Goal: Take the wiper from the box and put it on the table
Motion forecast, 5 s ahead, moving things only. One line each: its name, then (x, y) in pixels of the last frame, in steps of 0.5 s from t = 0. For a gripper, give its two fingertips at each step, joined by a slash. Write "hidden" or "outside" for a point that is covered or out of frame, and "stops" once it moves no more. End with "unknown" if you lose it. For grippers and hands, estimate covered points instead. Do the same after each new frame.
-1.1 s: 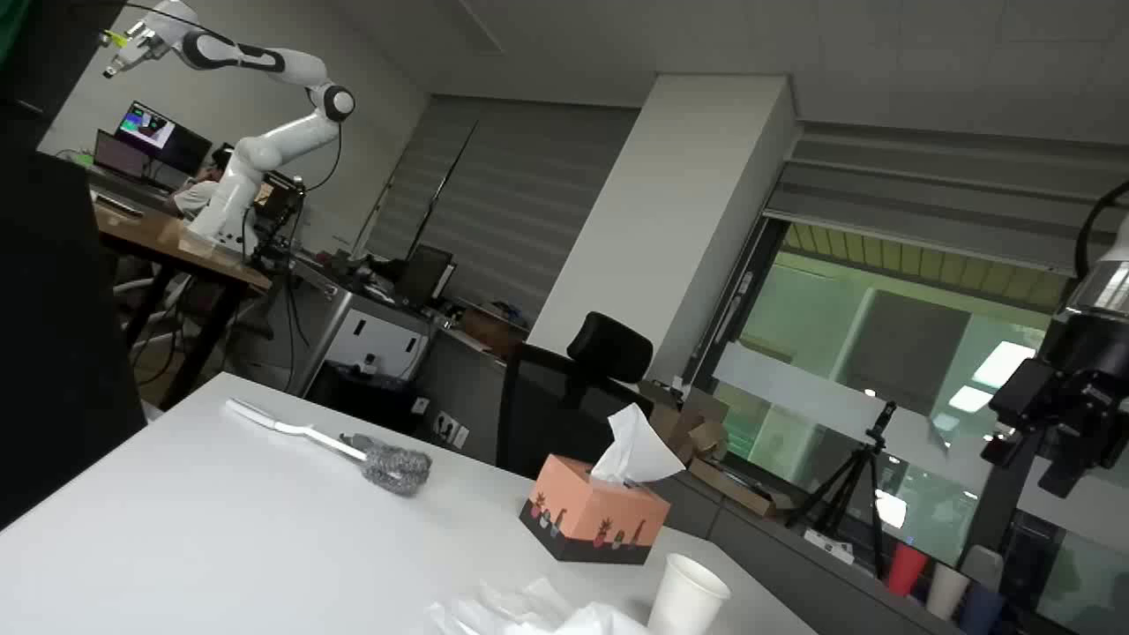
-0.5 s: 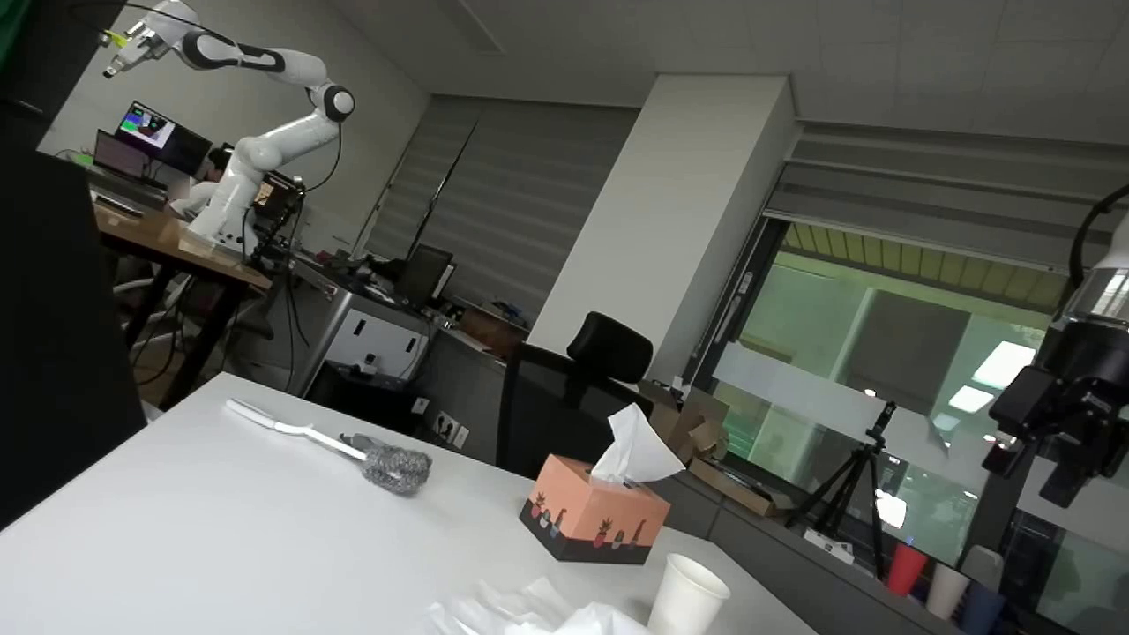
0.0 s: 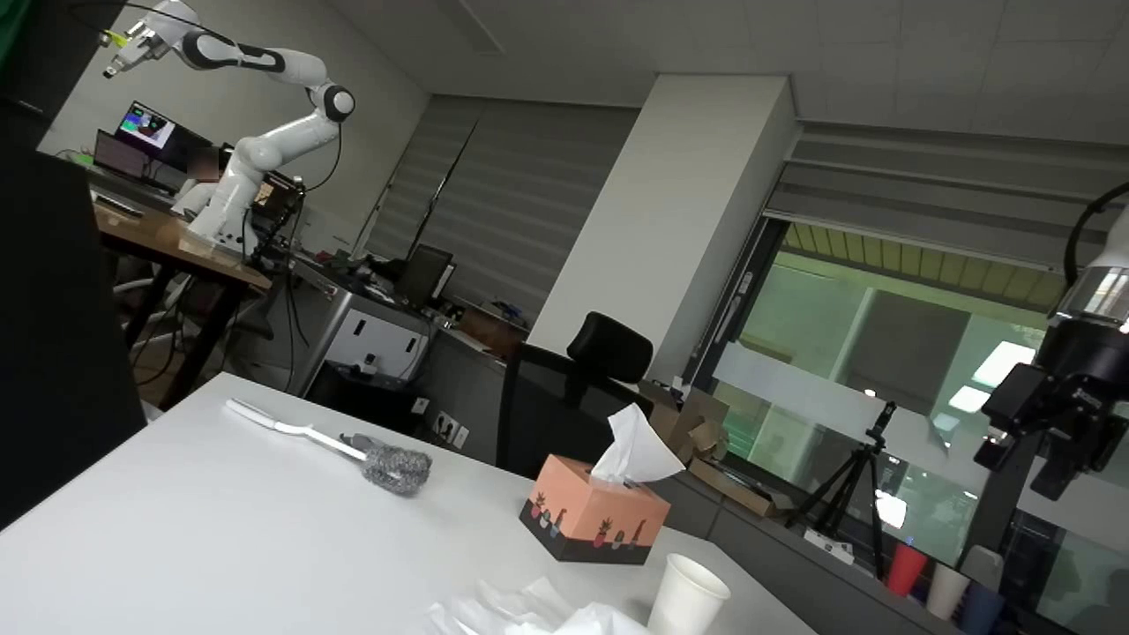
gripper: (1041, 489)/(991, 466) (949, 496)/(904, 480) (846, 496)/(823, 504) (810, 488)/(792, 502) (810, 488)/(792, 502) (797, 482)/(782, 499) (710, 449)/(699, 471) (658, 422)/(647, 445) (646, 429)/(641, 438) (651, 441)/(651, 441) (659, 410)/(659, 410)

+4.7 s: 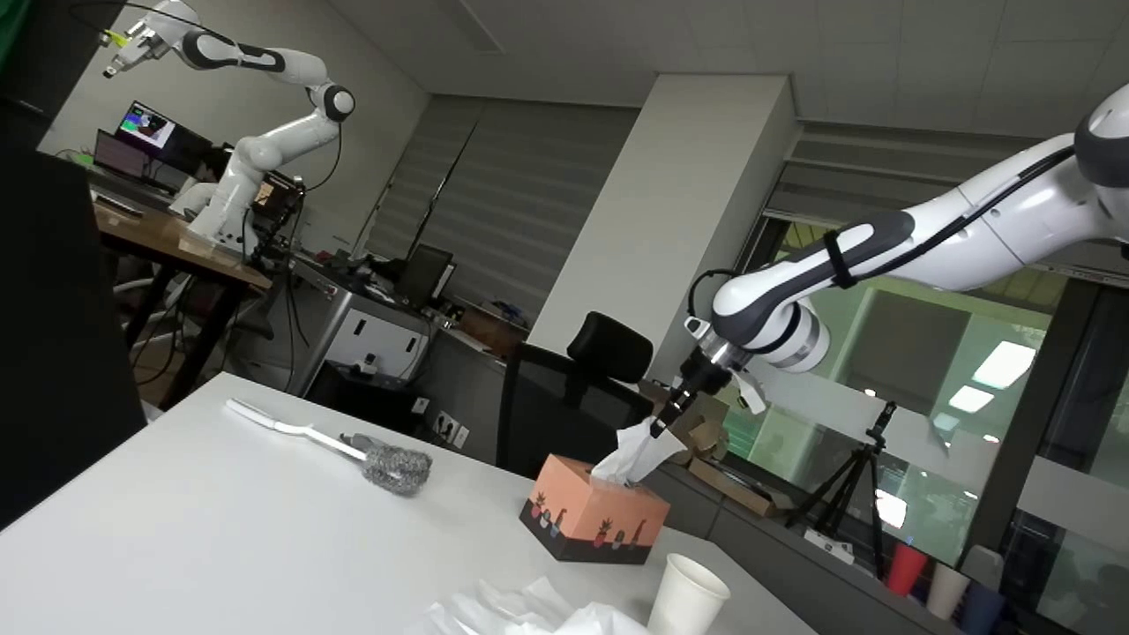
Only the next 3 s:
white tissue: (635, 453) (647, 420) (615, 377) (563, 418) (533, 518) (542, 547) (601, 586)
gripper: (654, 433)/(653, 434) (662, 377)/(662, 377) (654, 328)/(654, 328) (613, 365)/(614, 365) (575, 450)/(575, 450) (604, 505)/(604, 505) (667, 521)/(673, 529)

